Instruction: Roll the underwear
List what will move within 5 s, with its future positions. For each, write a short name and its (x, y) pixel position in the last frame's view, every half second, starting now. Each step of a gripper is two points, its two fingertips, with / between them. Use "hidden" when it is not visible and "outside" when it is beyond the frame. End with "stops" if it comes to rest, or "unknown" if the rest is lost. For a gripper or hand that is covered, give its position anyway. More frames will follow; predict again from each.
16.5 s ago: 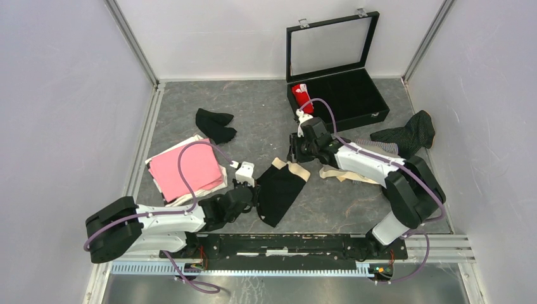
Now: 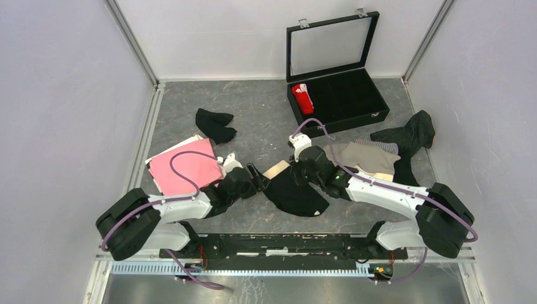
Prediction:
robot's left gripper: (256, 187)/(269, 180) (263, 184)/(271, 178) (270, 176)/(279, 169) (271, 176)/(274, 174) (274, 175)/(274, 175) (275, 174)/(275, 174) (275, 174)/(275, 174) (276, 174)/(276, 174) (269, 177)/(278, 171) (273, 175)/(287, 171) (275, 173)/(290, 169)
robot's right gripper: (291, 173)/(293, 172) (293, 187)/(294, 187) (294, 205)/(294, 205) (286, 203)/(291, 198) (281, 211)/(290, 202) (288, 208)/(289, 206) (288, 207)/(288, 207) (288, 211)/(289, 209) (289, 195)/(297, 187) (299, 181)/(303, 179) (315, 163)/(319, 162)

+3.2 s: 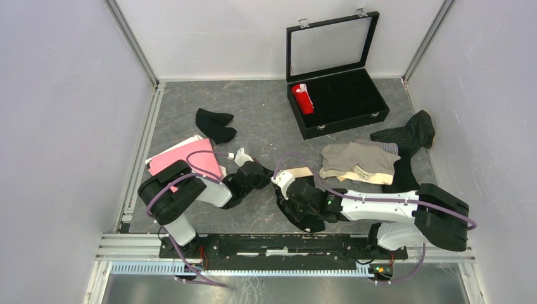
robot's left gripper: (275, 174)/(275, 174) (274, 174)/(277, 173) (269, 176)/(282, 171) (275, 173)/(289, 169) (276, 173)/(290, 169) (274, 173)/(290, 169) (273, 174)/(288, 172) (274, 173)/(286, 171) (275, 173)/(285, 172) (278, 173)/(282, 172) (279, 173)/(279, 173)
robot's right gripper: (288, 209)/(288, 209) (285, 211)/(292, 203) (295, 183)/(304, 177) (302, 179)/(305, 178) (320, 158)/(326, 157) (313, 170)/(313, 170) (304, 173)/(304, 173) (299, 175)/(299, 175) stops

